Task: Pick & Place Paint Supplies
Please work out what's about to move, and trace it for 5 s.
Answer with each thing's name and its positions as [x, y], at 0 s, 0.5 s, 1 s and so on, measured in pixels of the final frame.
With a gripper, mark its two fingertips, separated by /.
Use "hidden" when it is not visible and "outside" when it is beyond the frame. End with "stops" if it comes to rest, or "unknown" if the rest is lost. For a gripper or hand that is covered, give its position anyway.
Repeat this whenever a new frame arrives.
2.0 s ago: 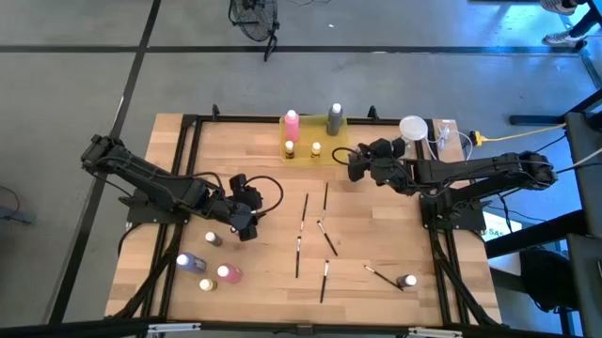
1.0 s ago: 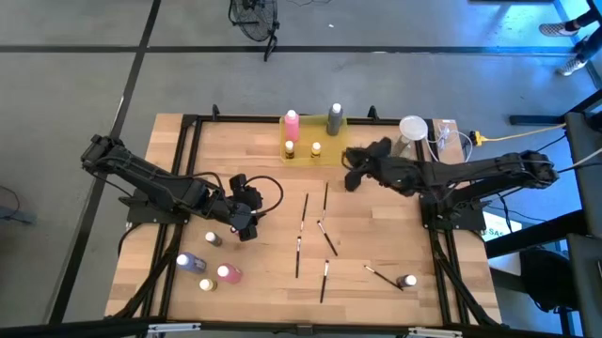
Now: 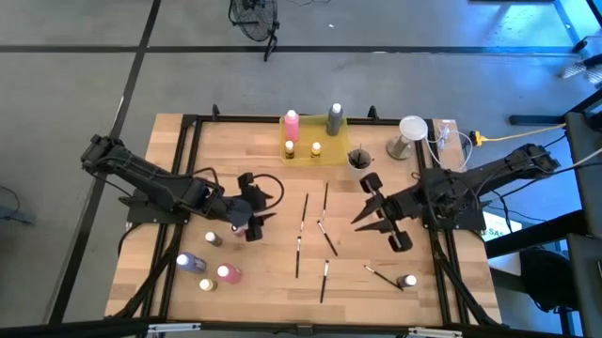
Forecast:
robot's left gripper: [274, 197]/[277, 212] [280, 203]/[277, 219] [267, 203]/[266, 219] [259, 193]/[261, 207] [248, 202]/[253, 213] [248, 195]/[254, 207] [250, 193]/[254, 205] [251, 197]/[255, 210] [251, 194]/[256, 210] [250, 201]/[254, 219] [249, 200]/[256, 216]
robot's right gripper: [354, 230]/[351, 223] [359, 243]/[356, 237] [365, 255]/[361, 249] [360, 250]/[357, 244] [351, 237]/[349, 230] stops

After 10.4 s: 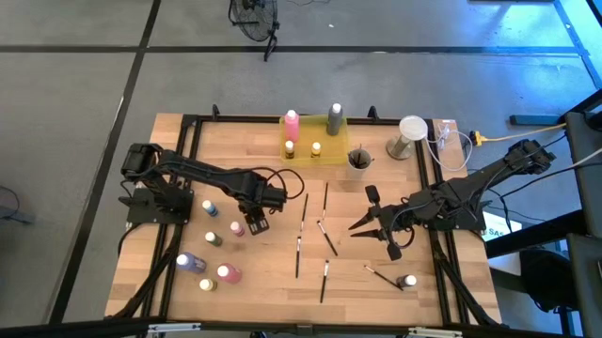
robot's left gripper: [251, 208]/[254, 215] [252, 206]/[254, 213] [264, 180]/[267, 188] [277, 144]/[281, 151] [285, 128]/[289, 135] [284, 124]/[288, 131] [286, 124]/[290, 131] [284, 128]/[290, 132] [286, 138]/[293, 141] stops
robot's right gripper: [350, 236]/[349, 230] [350, 236]/[349, 230] [351, 237]/[349, 231] [348, 241]/[346, 235] [348, 242]/[345, 236] [348, 242]/[346, 236] [348, 242]/[346, 236] [346, 244]/[344, 238] stops

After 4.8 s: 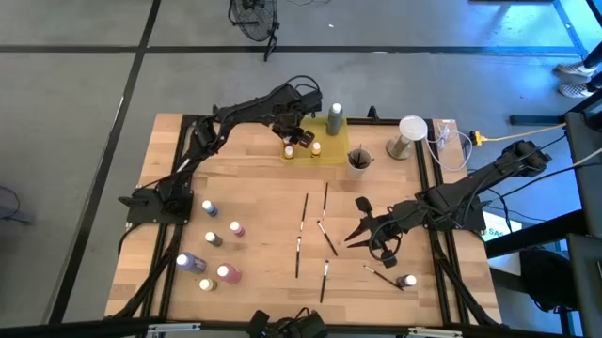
robot's left gripper: [284, 140]/[290, 143] [284, 141]/[292, 145] [284, 141]/[292, 145] [285, 142]/[293, 146] [285, 142]/[293, 147] [285, 141]/[294, 146] [284, 141]/[295, 148] [284, 137]/[295, 143] [283, 131]/[294, 139] [288, 156]/[298, 169] [291, 212]/[296, 230]

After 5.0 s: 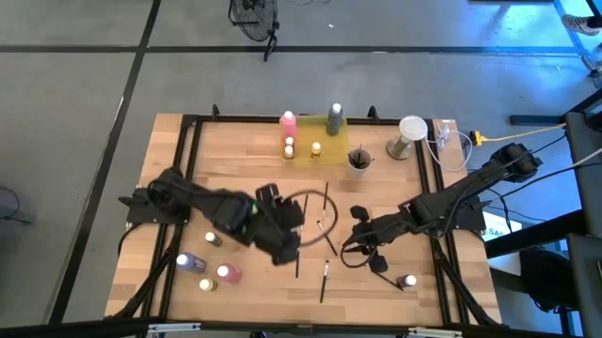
robot's left gripper: [291, 212]/[296, 230] [290, 229]/[302, 241] [296, 238]/[308, 247] [297, 234]/[309, 242] [285, 229]/[296, 237] [293, 230]/[305, 238] [293, 236]/[302, 242] [295, 236]/[304, 241] [294, 235]/[303, 240] [295, 239]/[304, 245] [295, 240]/[303, 245]
robot's right gripper: [345, 252]/[343, 247] [353, 274]/[351, 269] [379, 310]/[375, 305] [398, 326]/[393, 321] [405, 330]/[399, 325] stops

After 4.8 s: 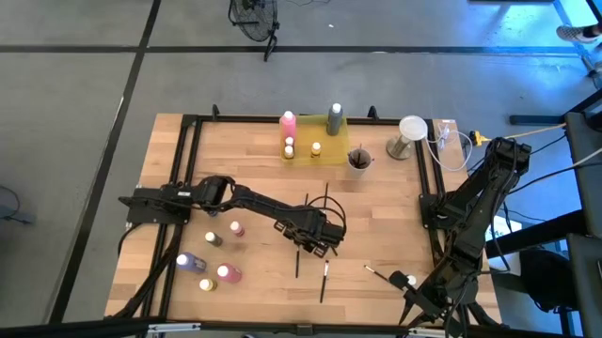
black paintbrush: [298, 257] [296, 256] [293, 255] [293, 254] [295, 256] [297, 251] hidden hidden [341, 235] [347, 232] [352, 229]
robot's left gripper: [295, 239]/[304, 245] [295, 239]/[303, 244] [297, 242]/[299, 243] [300, 243]/[300, 243] [305, 245]/[305, 245] [307, 242]/[307, 242] [314, 212]/[314, 212] [321, 210]/[321, 211] [343, 228]/[343, 228] [351, 229]/[351, 230] [354, 226]/[354, 226]
robot's right gripper: [405, 330]/[399, 325] [405, 330]/[399, 325] [405, 330]/[399, 325] [405, 330]/[399, 325] [405, 330]/[399, 325] [401, 327]/[396, 322] [378, 300]/[376, 294] [352, 259]/[352, 253] [341, 240]/[343, 224] stops

